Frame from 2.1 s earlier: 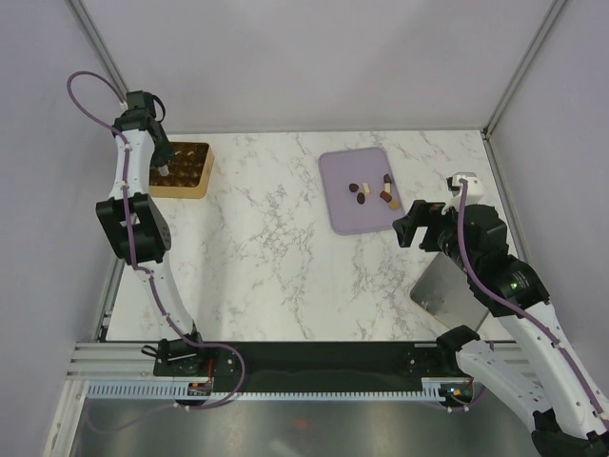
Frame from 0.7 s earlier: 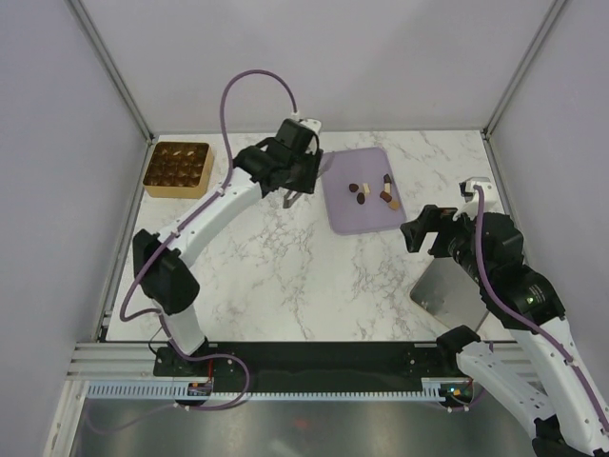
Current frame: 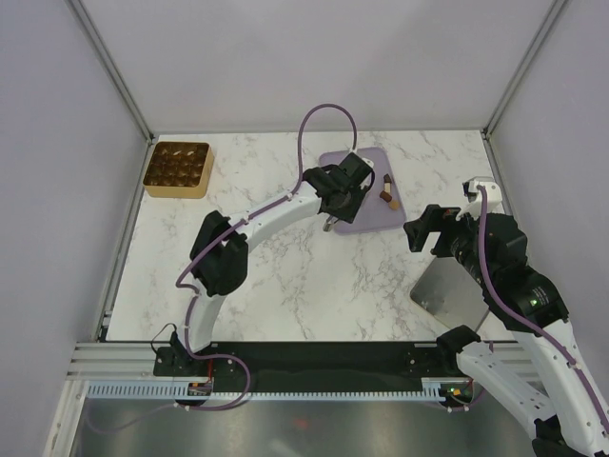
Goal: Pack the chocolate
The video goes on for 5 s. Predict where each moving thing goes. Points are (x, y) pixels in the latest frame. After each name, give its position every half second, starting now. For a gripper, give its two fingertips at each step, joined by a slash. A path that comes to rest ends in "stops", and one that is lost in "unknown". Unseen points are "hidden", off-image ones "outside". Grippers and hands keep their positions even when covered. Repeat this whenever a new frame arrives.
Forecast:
metal tongs: (345, 208) (346, 210) (346, 213) (346, 216) (328, 199) (222, 170) (182, 165) (171, 168) (171, 169) (171, 167) (204, 172)
robot's left gripper: (336, 211)/(349, 217) (338, 215)/(348, 219) (340, 215)/(351, 219) (340, 217)/(349, 221) (320, 200)/(328, 203) (208, 164)/(216, 162) (164, 167)/(172, 164) (168, 170)/(176, 167) (168, 172)/(176, 168) (166, 172)/(178, 168) (179, 167)/(191, 163)
robot's right gripper: (406, 223)/(442, 223) (408, 223)/(444, 222) (409, 223)/(445, 222) (410, 223)/(446, 222) (409, 224)/(445, 223) (403, 225)/(437, 223) (395, 224)/(428, 222) stops

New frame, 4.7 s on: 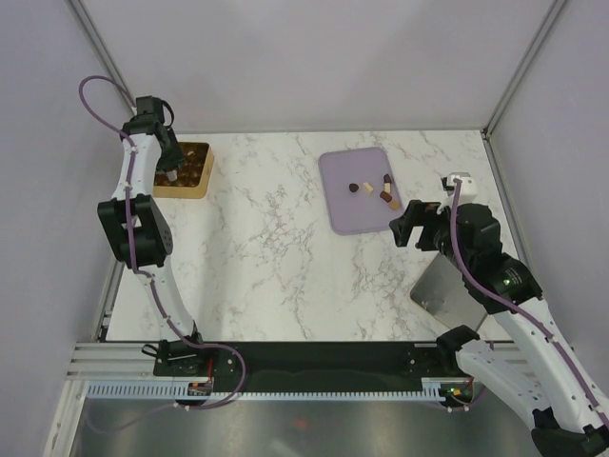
metal tongs: (170, 165) (236, 179) (303, 193) (336, 200) (338, 202) (319, 191) (263, 163) (202, 159) (183, 165) stops
robot's left gripper: (167, 171)/(179, 167) (235, 163)/(248, 163) (323, 197)/(336, 202) (328, 203)/(340, 208) (331, 203)/(343, 208) (331, 204)/(340, 208) (280, 167)/(290, 168) (198, 163)/(207, 161) (182, 172)/(191, 169) stops

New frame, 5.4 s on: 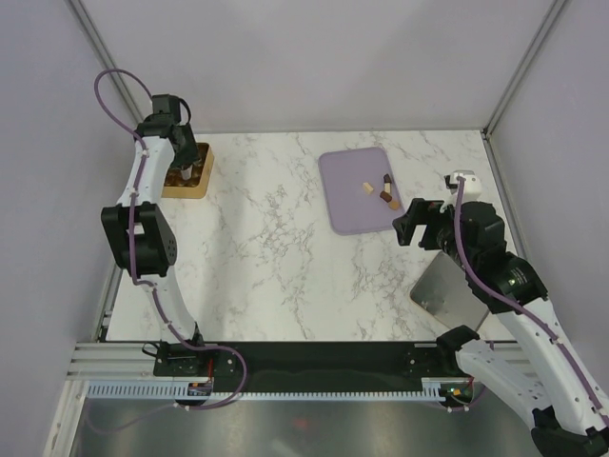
metal tongs: (187, 162) (285, 163) (339, 190) (344, 197) (348, 202) (318, 194) (270, 181) (222, 167) (200, 166) (195, 172) (194, 172)
robot's left gripper: (183, 166)/(196, 162) (277, 165)/(291, 167) (328, 188)/(342, 195) (337, 207)/(349, 215) (340, 204)/(352, 212) (341, 207)/(348, 211) (322, 195)/(329, 198) (230, 165)/(238, 164) (190, 173)/(198, 172) stops

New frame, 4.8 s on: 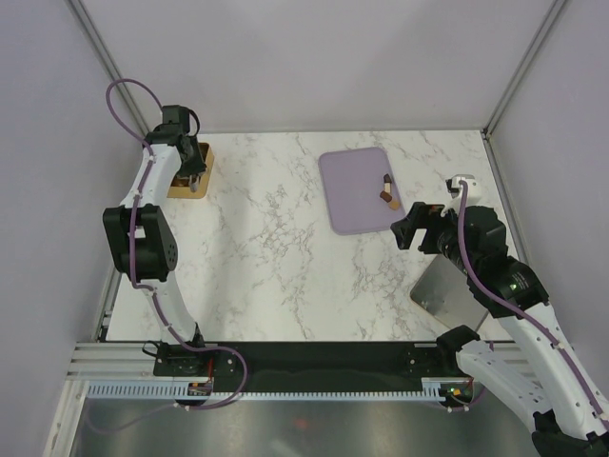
metal tongs: (194, 173) (194, 170) (276, 181) (341, 195) (361, 211) (363, 213) (358, 214) (354, 215) (319, 198) (229, 175) (172, 170)
brown rectangular chocolate: (385, 196) (385, 196) (385, 196) (385, 196) (385, 196) (385, 196) (379, 196) (374, 196) (336, 176) hidden hidden
robot's left gripper: (191, 176)/(200, 174) (191, 176)/(203, 173) (251, 169)/(264, 169) (341, 202)/(354, 209) (352, 209)/(366, 216) (355, 214)/(368, 221) (356, 213)/(366, 219) (350, 215)/(359, 221) (325, 207)/(334, 212) (213, 170)/(223, 169) (161, 179)/(170, 175)
robot's right gripper: (394, 225)/(427, 224) (394, 224)/(428, 224) (399, 227)/(433, 227) (404, 229)/(438, 228) (412, 227)/(447, 226) (413, 228)/(448, 226) (414, 227)/(449, 226) (415, 228)/(450, 227) (413, 229)/(449, 228) (402, 231)/(436, 230) (393, 228)/(426, 227)

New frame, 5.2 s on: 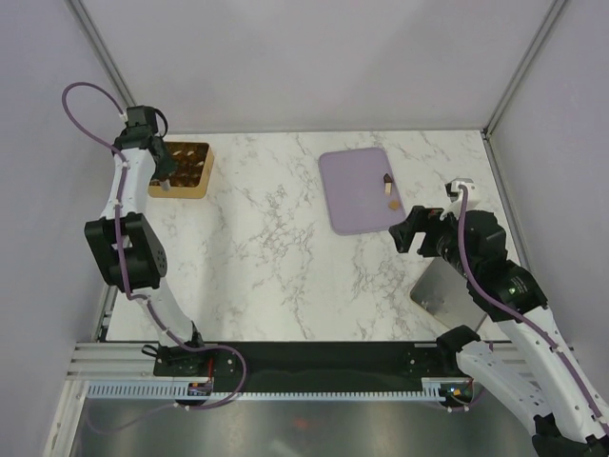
metal tongs: (163, 171) (161, 172) (160, 174) (161, 176) (162, 179) (162, 177) (163, 178) (167, 173) (273, 172) (350, 213) (372, 223)
robot's left gripper: (158, 178)/(167, 174) (154, 176)/(163, 172) (153, 177)/(163, 173) (155, 181)/(164, 177) (156, 185)/(165, 181) (156, 180)/(165, 176) (156, 185)/(168, 180) (157, 182)/(170, 176) (263, 175)/(277, 176) (349, 220)/(362, 226) (364, 222)/(376, 228)
robot's right gripper: (392, 228)/(424, 227) (390, 226)/(423, 225) (390, 225)/(423, 225) (390, 225)/(423, 224) (390, 225)/(423, 224) (390, 225)/(423, 224) (390, 225)/(423, 225) (391, 225)/(424, 225) (399, 224)/(433, 223) (407, 228)/(441, 227) (410, 229)/(445, 228)

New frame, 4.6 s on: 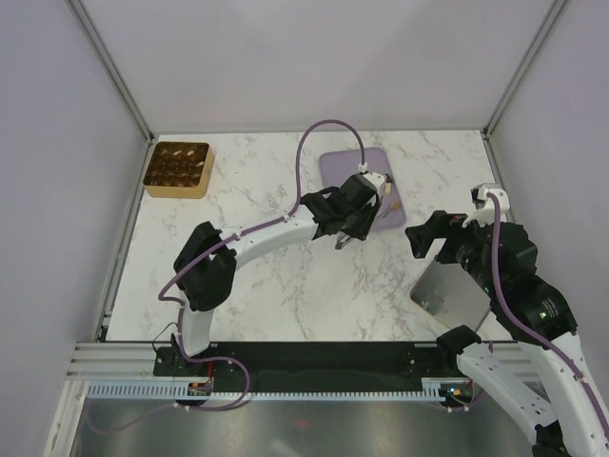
metal tongs: (366, 222) (373, 223) (373, 224) (369, 224) (340, 210) (264, 178) (183, 166) (171, 173) (170, 174) (196, 172) (290, 176)
round caramel chocolate: (394, 205) (394, 205) (393, 204) (390, 202) hidden hidden hidden hidden hidden hidden (167, 167)
robot's left gripper: (355, 224)/(367, 230) (365, 223)/(376, 229) (365, 224)/(376, 230) (364, 223)/(372, 228) (347, 217)/(356, 221) (248, 167)/(258, 167) (176, 174)/(184, 171) (169, 178)/(177, 175) (166, 181)/(176, 177) (169, 176)/(182, 171) (287, 179)/(301, 181)
robot's right gripper: (408, 228)/(443, 227) (411, 229)/(446, 228) (412, 229)/(448, 228) (413, 230)/(449, 229) (413, 230)/(449, 229) (410, 231)/(445, 229) (401, 230)/(434, 229) (397, 229)/(430, 228) (396, 227)/(429, 226) (396, 227)/(429, 227) (403, 226)/(437, 225)

